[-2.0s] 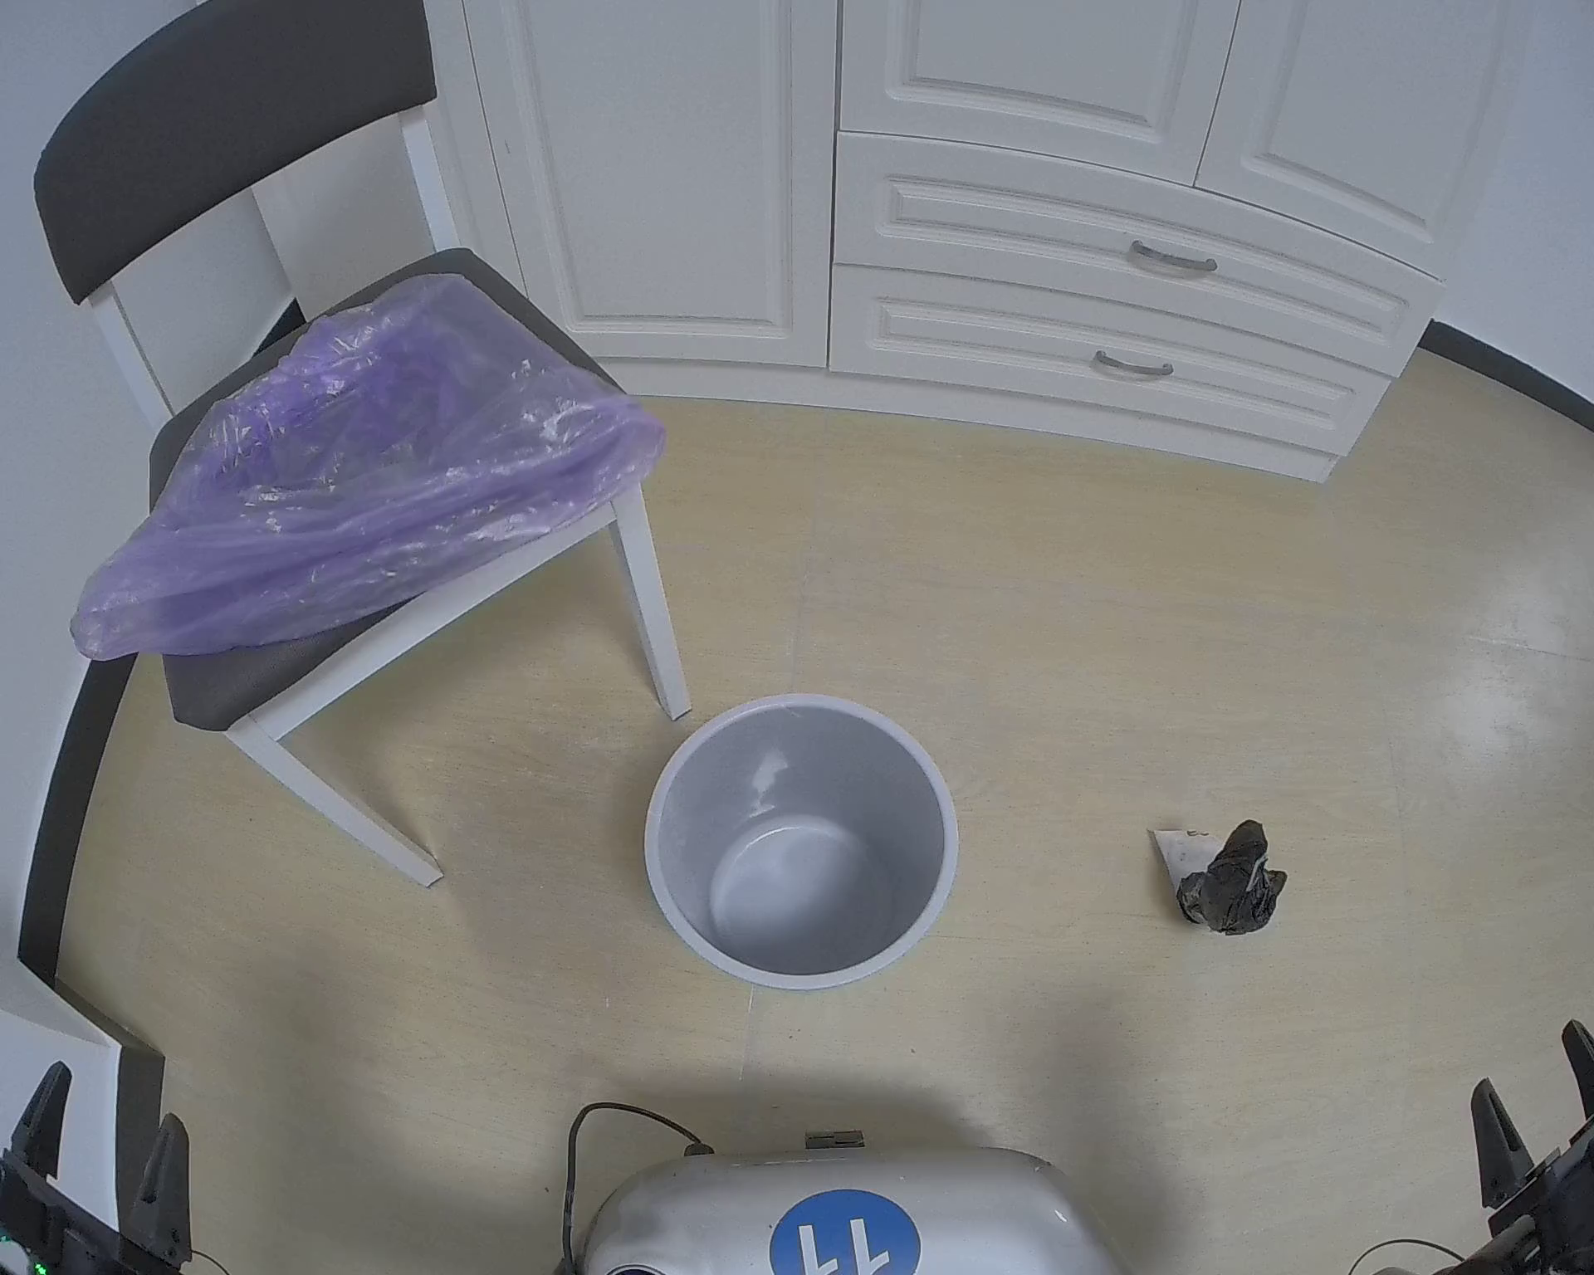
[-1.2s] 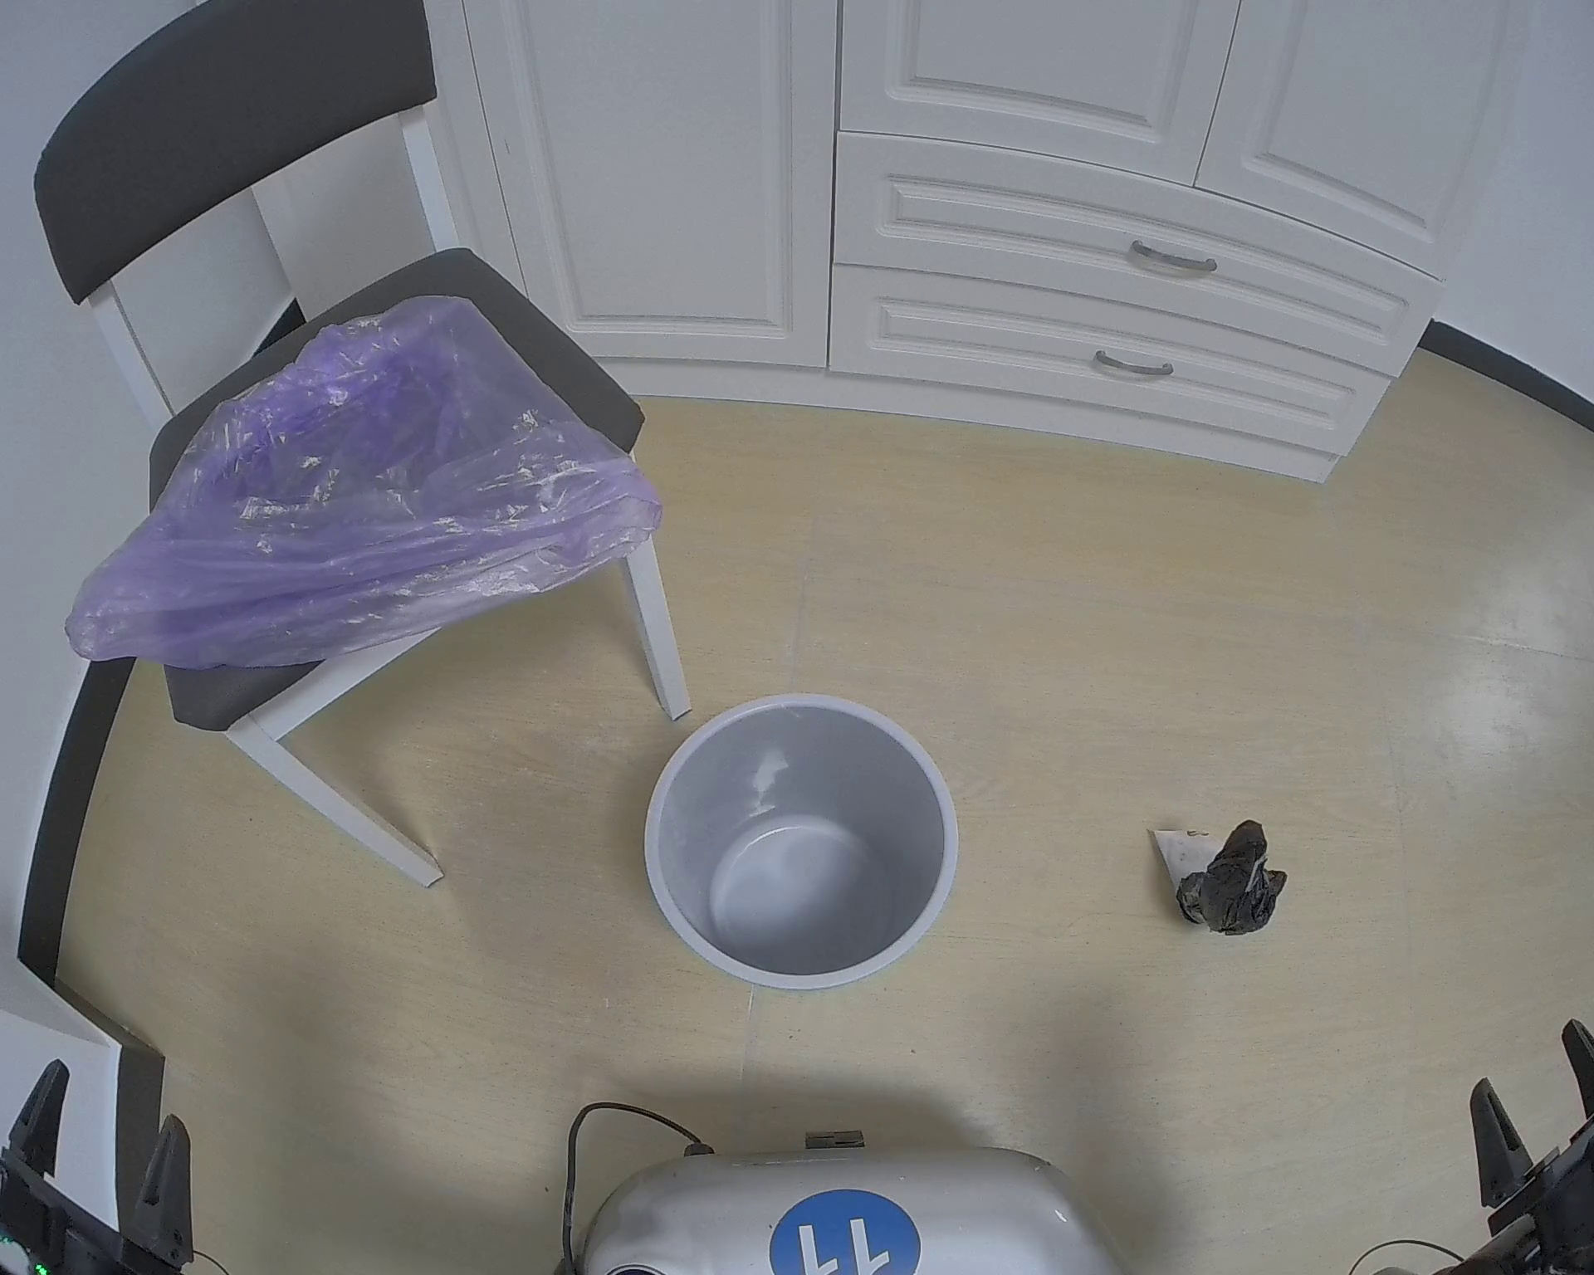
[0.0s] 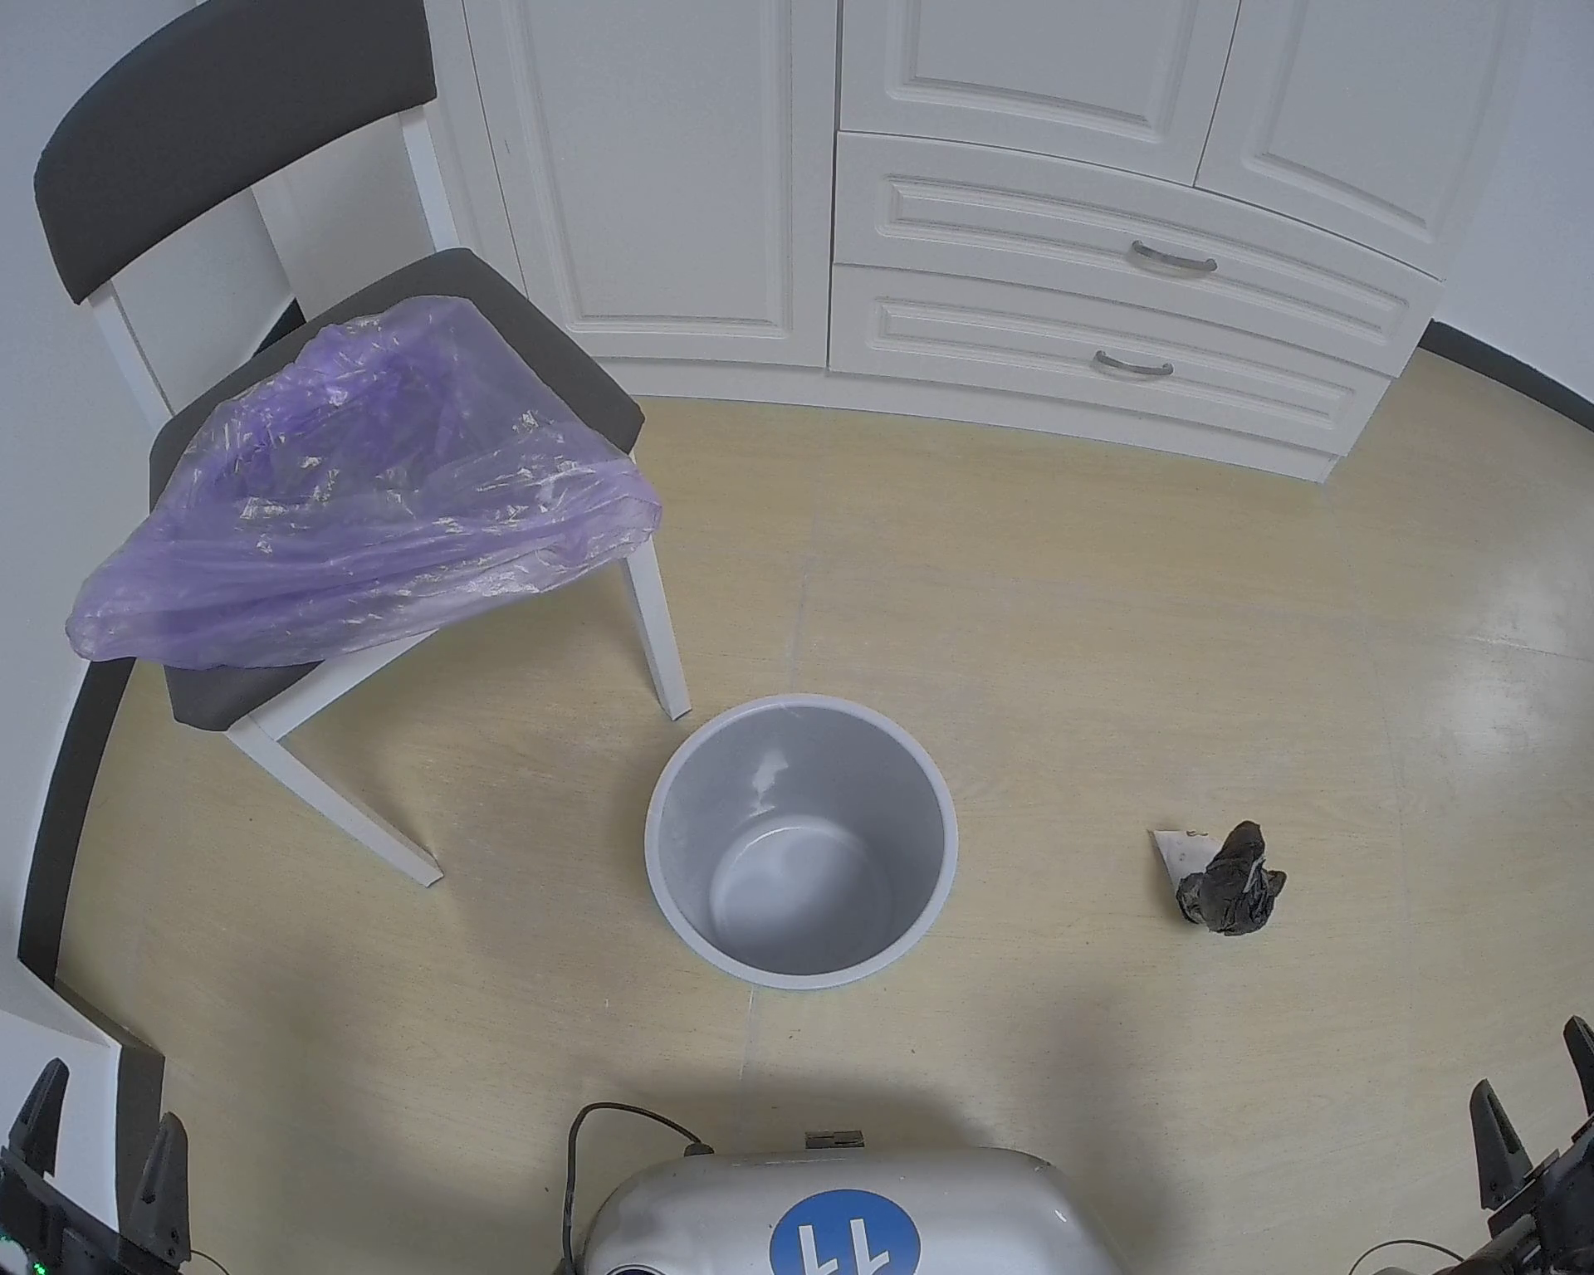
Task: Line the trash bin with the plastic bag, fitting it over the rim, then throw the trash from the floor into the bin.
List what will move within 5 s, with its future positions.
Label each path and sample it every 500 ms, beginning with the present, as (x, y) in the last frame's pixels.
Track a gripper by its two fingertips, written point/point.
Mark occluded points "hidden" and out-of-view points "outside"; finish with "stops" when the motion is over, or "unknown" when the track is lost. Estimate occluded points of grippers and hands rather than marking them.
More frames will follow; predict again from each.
robot's left gripper: (63, 1066)/(171, 1115) (37, 1034)/(148, 1101) outside/(99, 1046) (0, 847)/(116, 891) (48, 680)/(148, 734) (15, 667)/(87, 675) (8, 663)/(53, 647) (16, 681)/(48, 636) (48, 692)/(78, 641) (64, 675)/(103, 629) (79, 630)/(116, 589)
robot's right gripper: (1482, 1087)/(1568, 1027) (1485, 1084)/(1570, 1022) (1572, 966)/outside (1518, 641)/(1584, 648) (1409, 546)/(1490, 568) (1246, 599)/(1344, 622) (1178, 630)/(1287, 656) (1181, 647)/(1297, 673) stops

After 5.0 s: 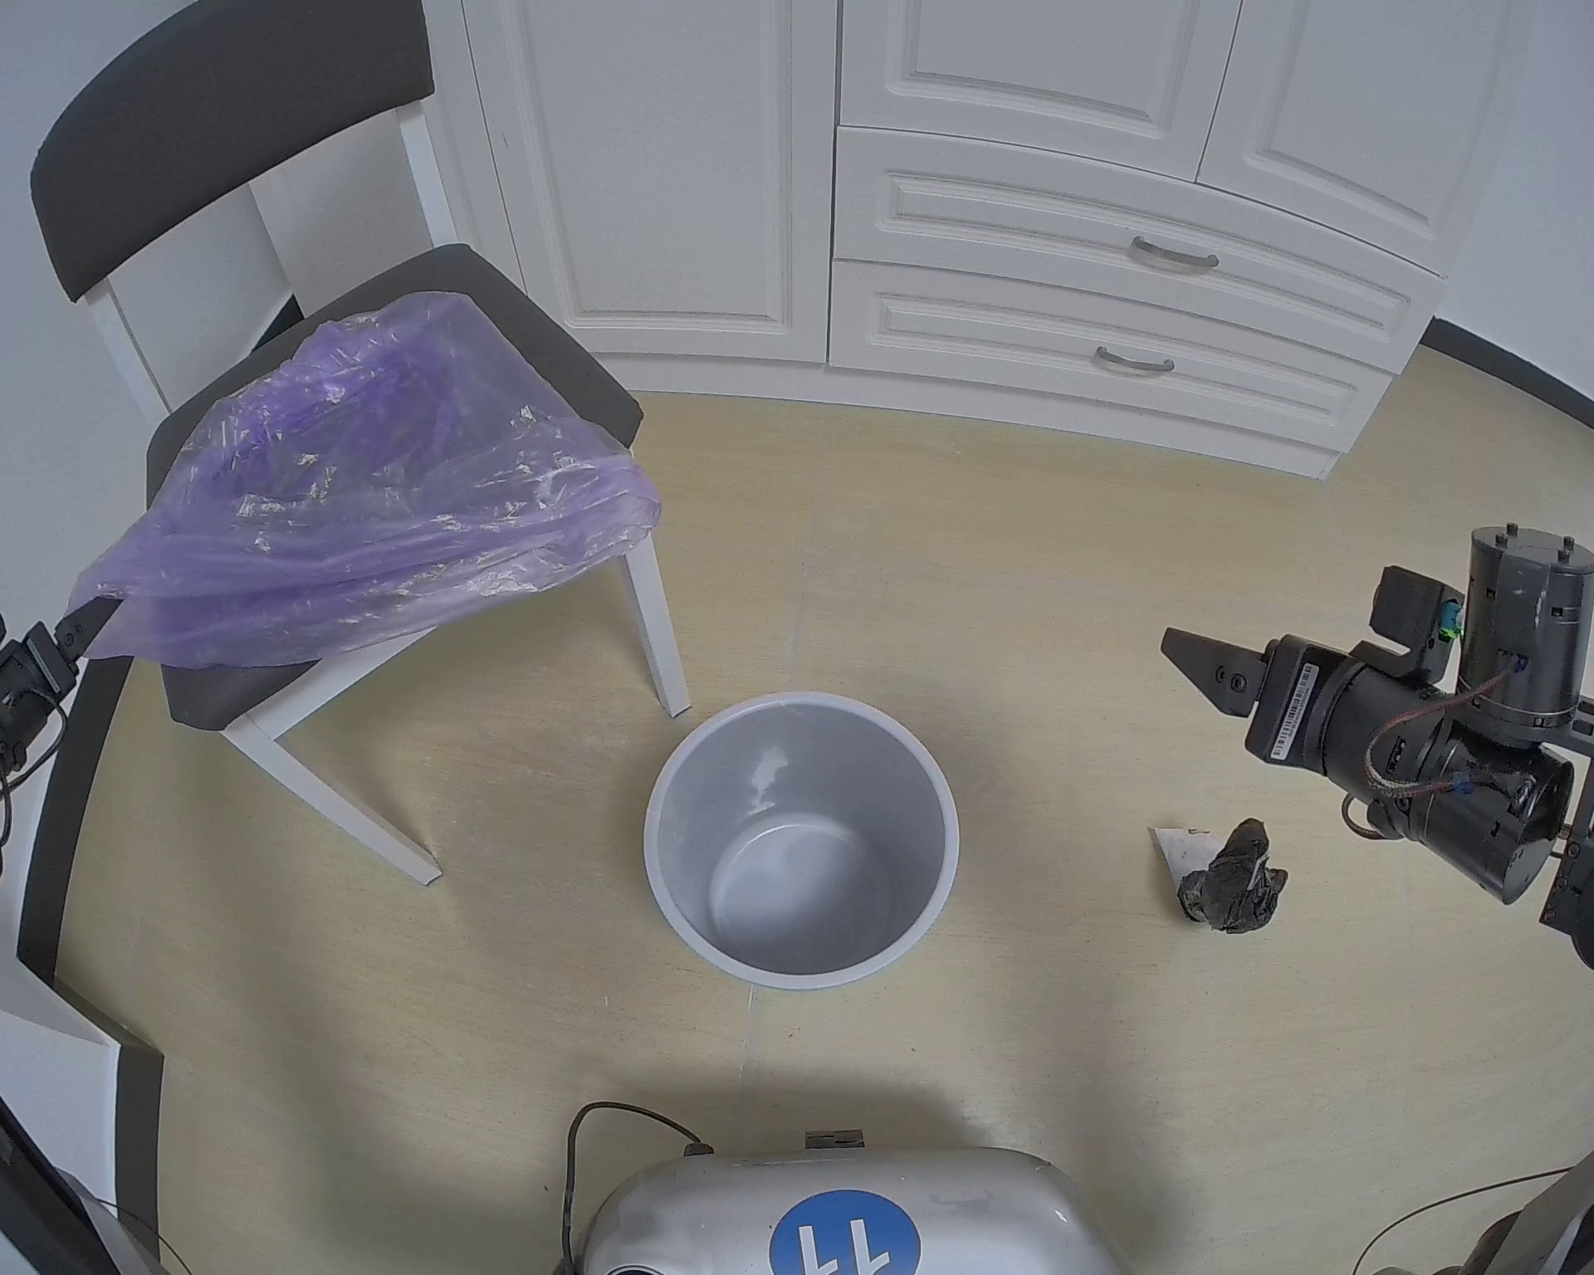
purple plastic bag: (371, 496) (373, 496) (368, 501) (350, 517) (366, 510) (401, 490) (437, 470) (450, 448) (444, 425) (486, 433) (547, 461)
robot's left gripper: (80, 635)/(117, 593) (86, 649)/(118, 612) (87, 659)/(119, 621) (103, 644)/(104, 642) (96, 622)/(98, 620) (193, 525)/(195, 524) (273, 482)/(274, 479) (245, 359)/(246, 355) (248, 309)/(251, 304) (392, 338)/(398, 335) (428, 345)/(436, 342)
robot's right gripper: (1173, 641)/(1290, 670) (1174, 638)/(1291, 668) (1174, 641)/(1290, 670) (1174, 645)/(1291, 673) (1175, 641)/(1297, 663) (1138, 593)/(1277, 612) (1047, 687)/(1198, 678) (1015, 739)/(1172, 717) (1014, 736)/(1173, 715) (1006, 768)/(1167, 739) (960, 799)/(1120, 766)

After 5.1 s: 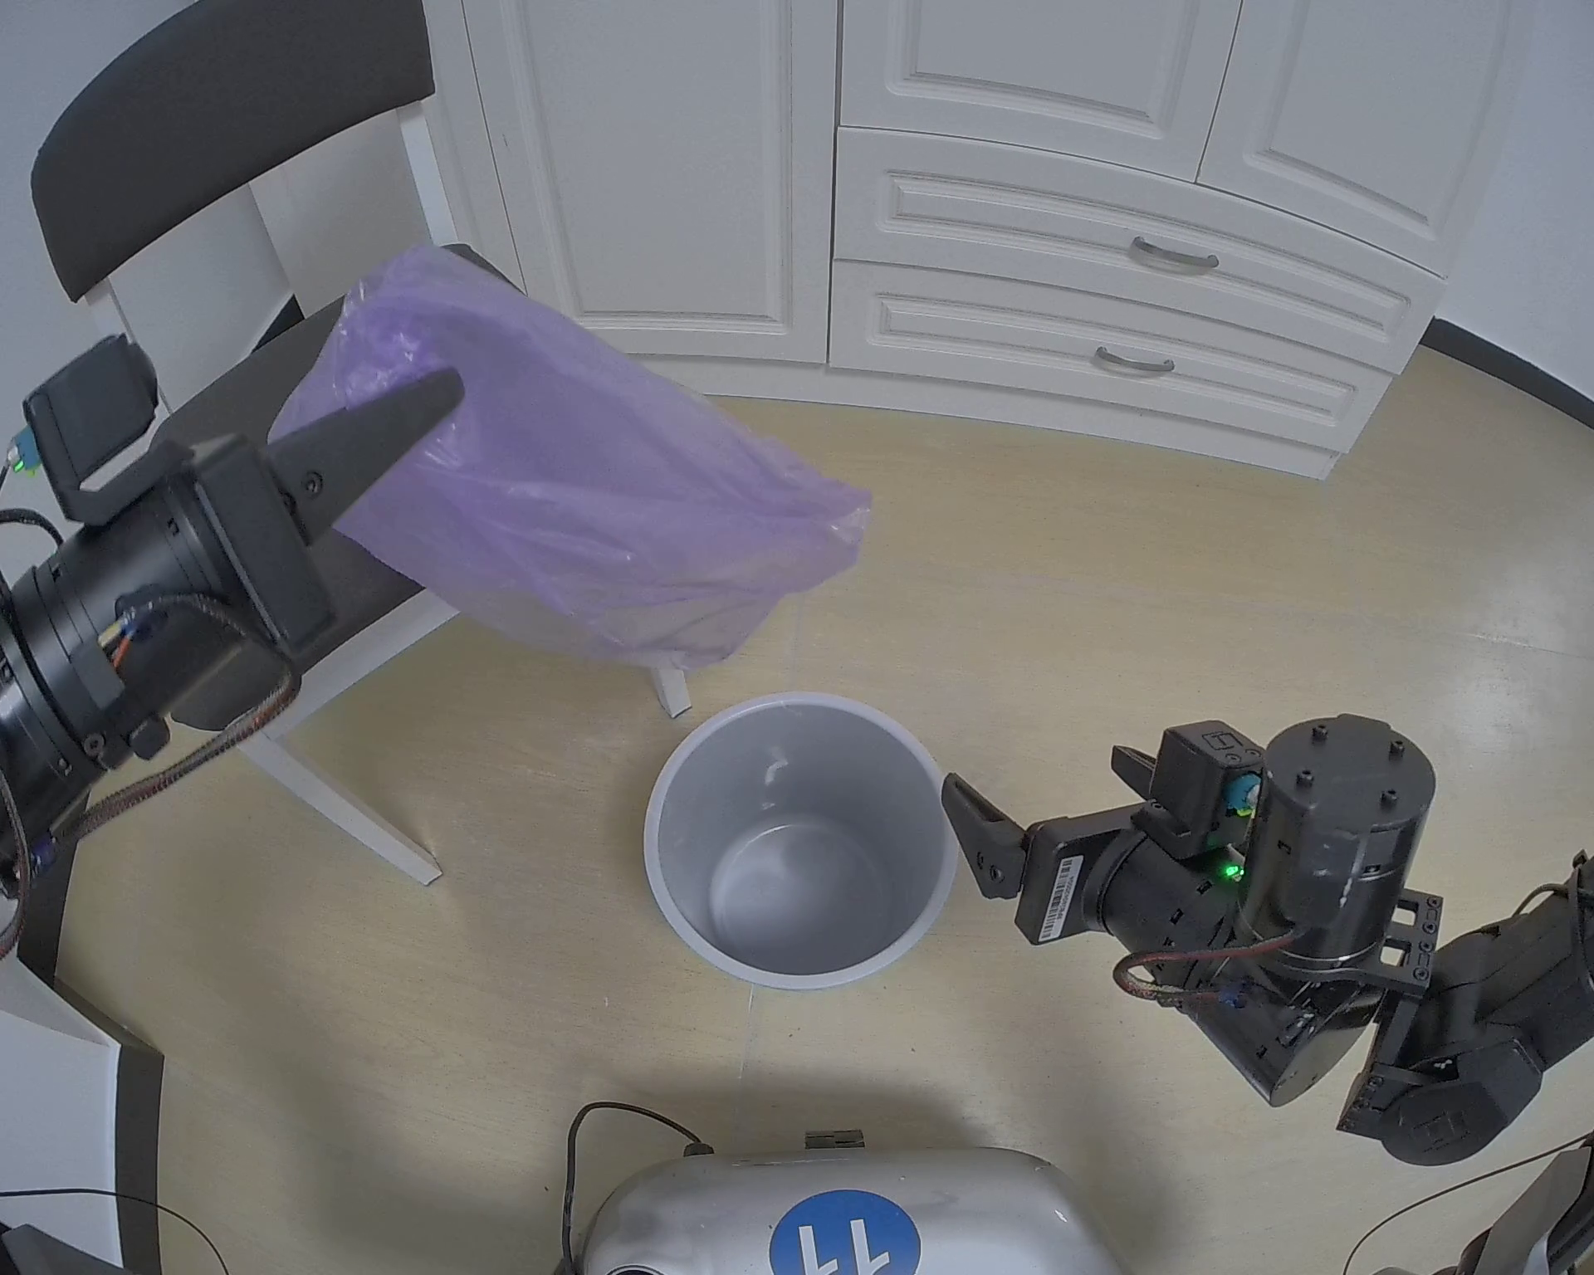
purple plastic bag: (565, 471) (619, 590) (655, 682) (617, 669) (579, 656) (550, 643) (558, 644) (562, 691) (574, 695) (583, 628) (608, 547)
robot's left gripper: (446, 386)/(453, 385) (525, 521)/(534, 524) (506, 497)/(514, 500) (508, 468)/(516, 470) (492, 416)/(500, 417) (448, 310)/(454, 309) (459, 314)/(465, 312) (491, 334)/(499, 333) (501, 325)/(508, 323) (482, 283)/(489, 278) (467, 219)/(472, 213)
robot's right gripper: (956, 786)/(1115, 758) (953, 775)/(1103, 758) (942, 810)/(1086, 790) (879, 917)/(1025, 874) (807, 1032)/(957, 961) (808, 923)/(960, 883) (833, 929)/(986, 880) (776, 1028)/(938, 949) (753, 1088)/(913, 991) (756, 1098)/(915, 998) (831, 979)/(976, 916)

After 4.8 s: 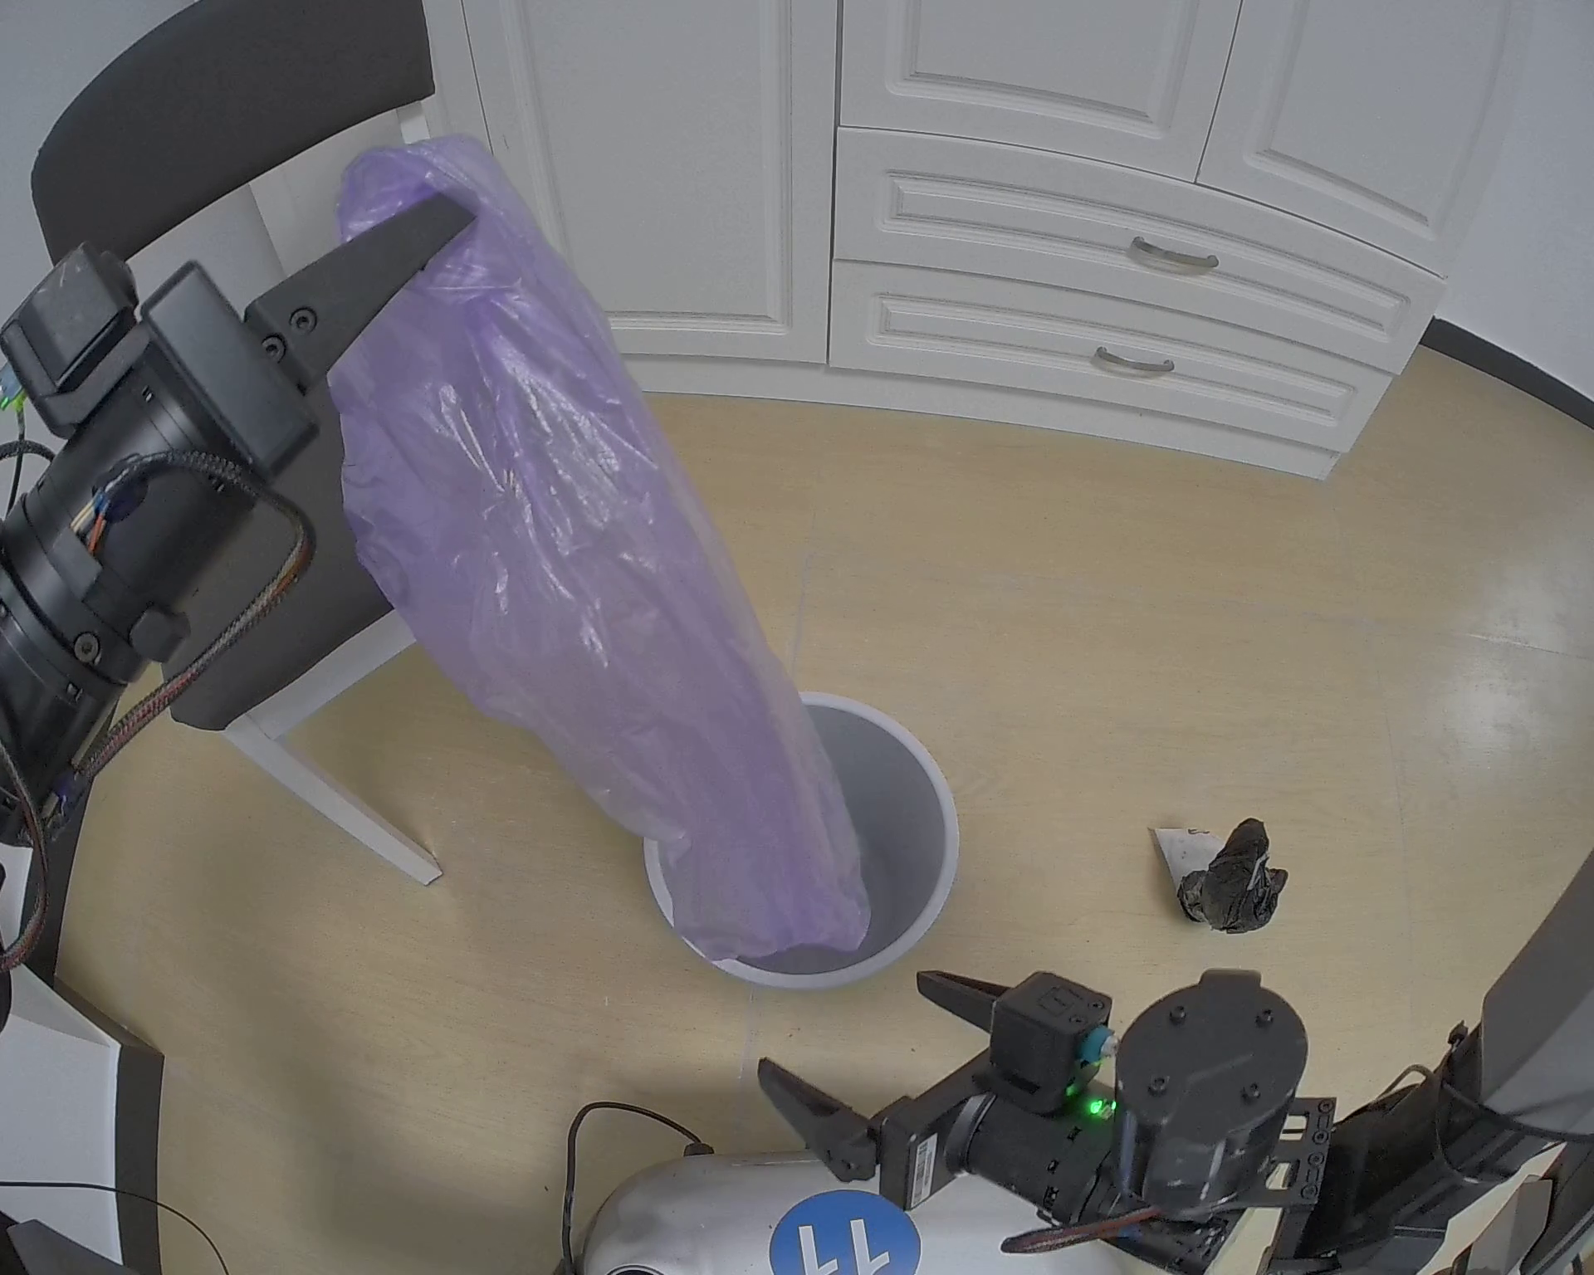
purple plastic bag: (583, 550) (645, 543) (643, 525) (628, 518) (609, 518) (594, 518) (579, 525) (565, 592) (533, 668) (537, 675) (568, 639)
robot's left gripper: (459, 208)/(464, 202) (459, 248)/(463, 243) (453, 258)/(457, 253) (460, 265)/(464, 260) (466, 269)/(470, 264) (470, 277)/(474, 272) (469, 280)/(472, 275) (479, 293)/(482, 288) (488, 298)/(492, 294) (501, 282)/(505, 278) (528, 293)/(532, 289)
robot's right gripper: (768, 1072)/(919, 986) (936, 881)/(1066, 848) (1047, 777)/(1160, 776) (1039, 762)/(1149, 772) (966, 743)/(1076, 764) (890, 768)/(1002, 784) (931, 721)/(1036, 746) (847, 779)/(955, 800) (783, 961)/(906, 932) (775, 979)/(904, 929) (735, 1003)/(865, 954)

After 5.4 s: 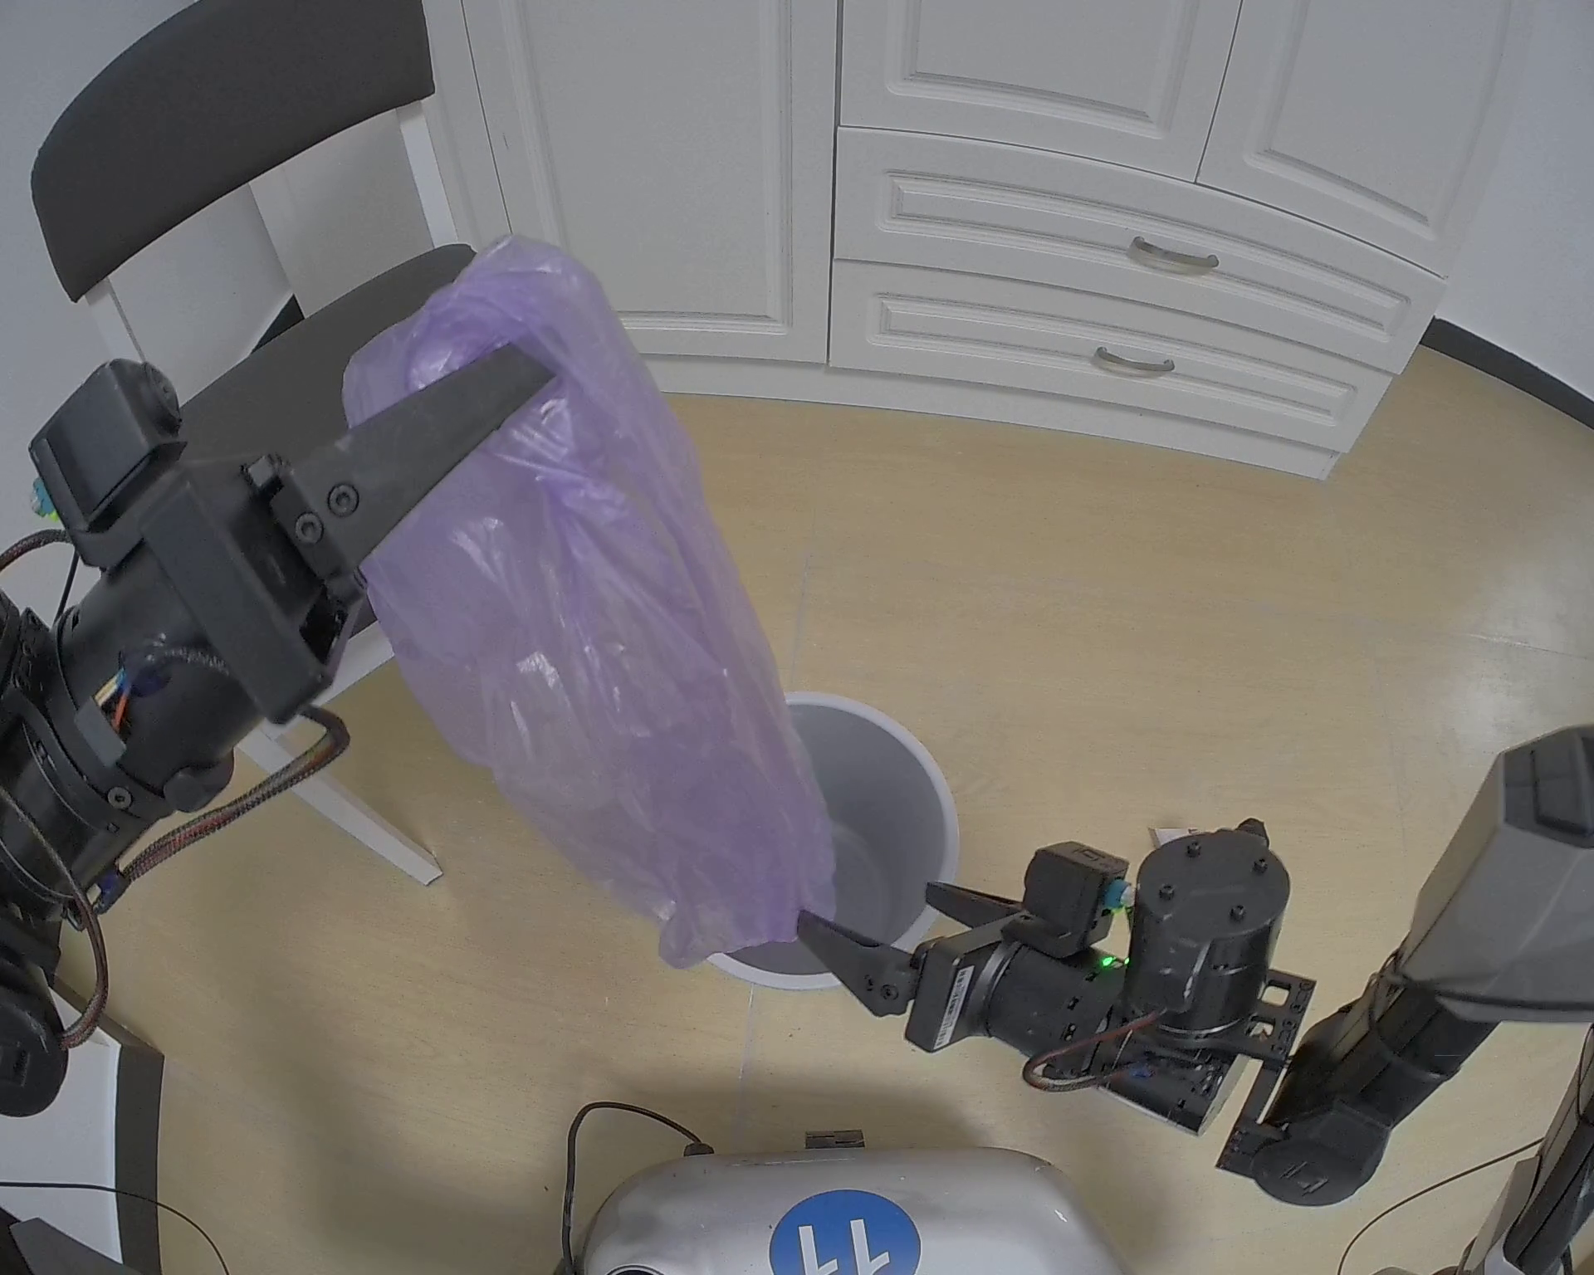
purple plastic bag: (593, 610) (610, 748) (564, 858) (528, 793) (518, 735) (555, 763) (619, 745) (640, 708) (596, 670) (583, 672) (601, 667)
robot's left gripper: (548, 350)/(551, 348) (506, 511)/(505, 518) (512, 561)/(504, 572) (564, 421)/(560, 428) (567, 350)/(563, 356) (552, 326)/(547, 332) (551, 325)/(547, 332) (557, 332)/(553, 339) (556, 319)/(551, 325) stops
robot's right gripper: (804, 924)/(926, 894) (973, 890)/(1088, 874) (959, 876)/(1074, 862) (858, 1055)/(987, 980) (770, 1033)/(904, 967) (782, 1021)/(911, 975) (863, 1038)/(991, 965) (907, 1012)/(1035, 917) (740, 1051)/(884, 987) (760, 995)/(896, 959) (733, 1054)/(869, 1013)

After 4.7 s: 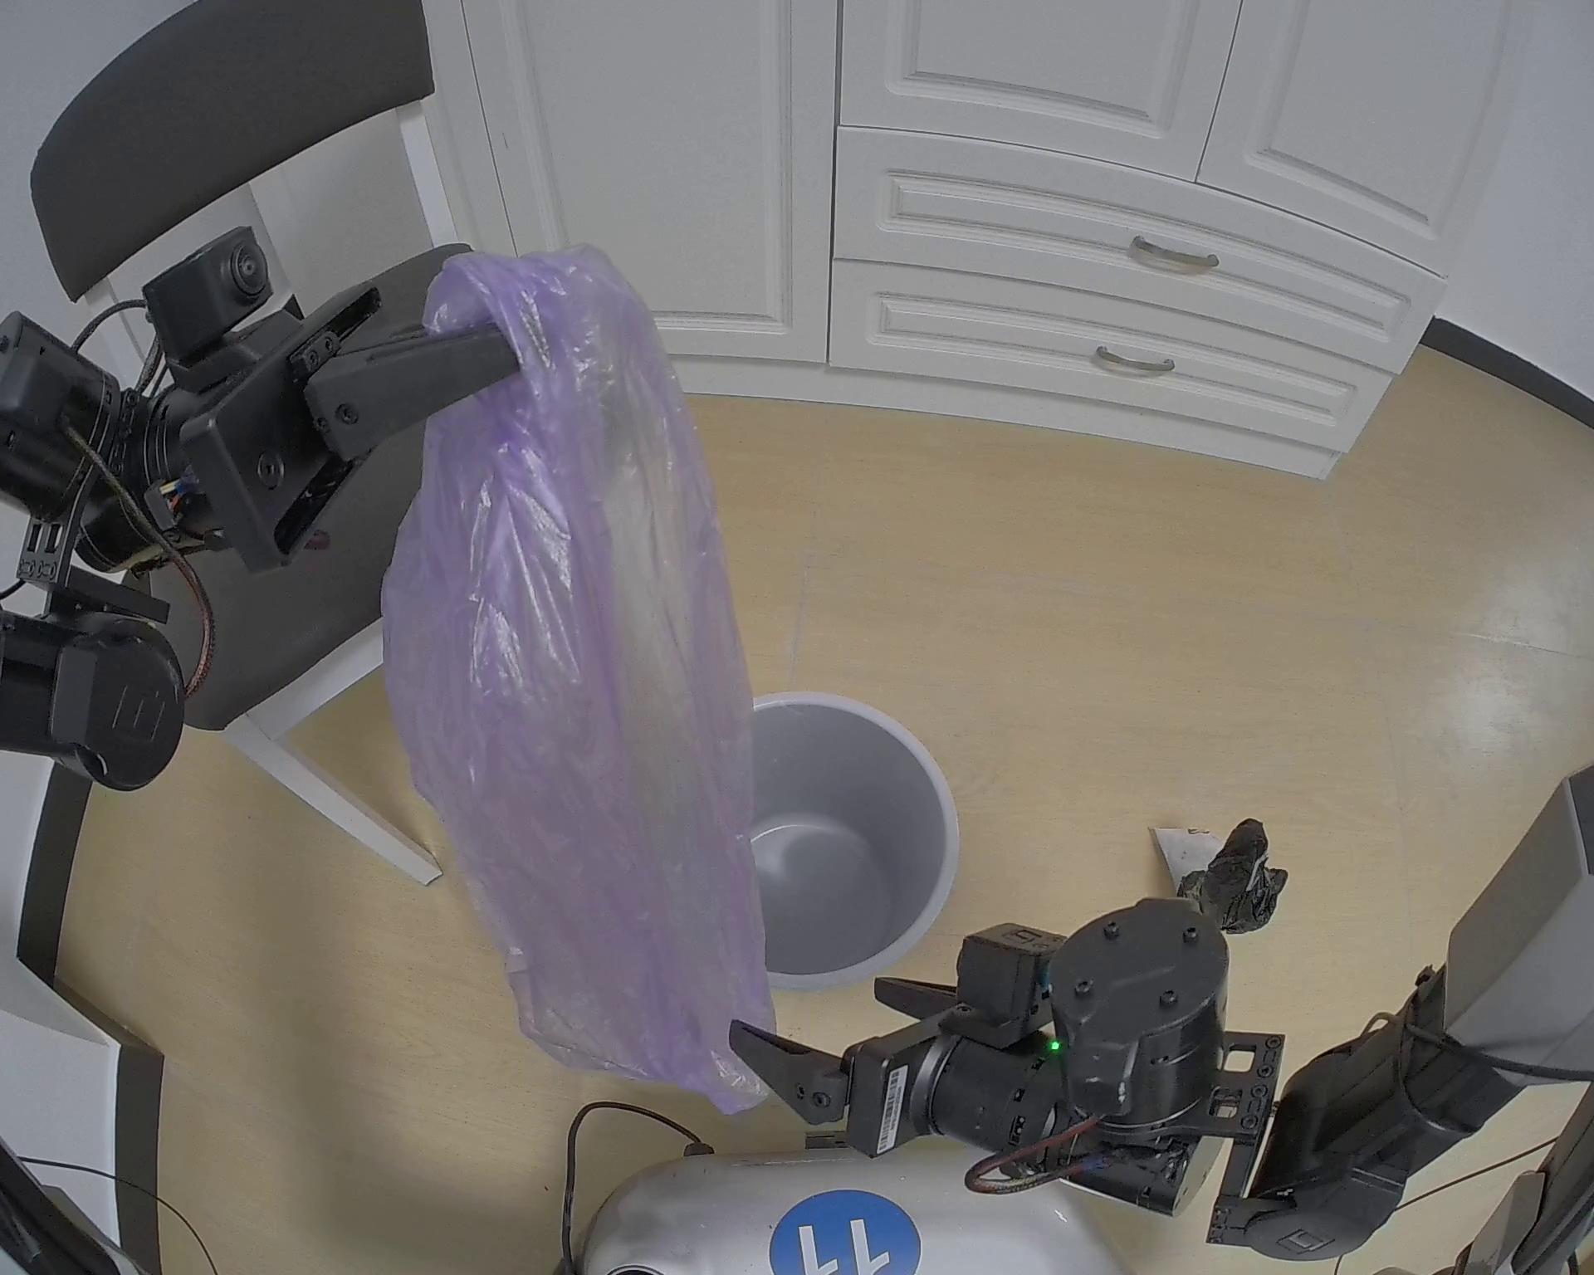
purple plastic bag: (583, 677) (613, 660) (640, 602) (627, 566) (646, 556) (734, 597) (781, 640) (818, 683) (849, 740) (818, 734) (802, 732)
robot's left gripper: (545, 321)/(540, 328) (569, 272)/(566, 276) (585, 194)/(582, 197) (534, 155)/(532, 156) (516, 198)/(514, 199) (502, 374)/(501, 376) (543, 512)/(544, 514) (564, 500)/(569, 501) (596, 643)/(602, 645) (492, 599)/(499, 601) (499, 591)/(507, 594)
robot's right gripper: (739, 1033)/(878, 990) (728, 1050)/(861, 1014) (741, 993)/(869, 974) (780, 916)/(902, 913) (848, 883)/(856, 884) (998, 739)/(1004, 740) (1108, 614)/(1114, 617) (1111, 610)/(1118, 612) (1113, 662)/(1121, 661) (1128, 688)/(1136, 686) (1115, 731)/(1123, 728)

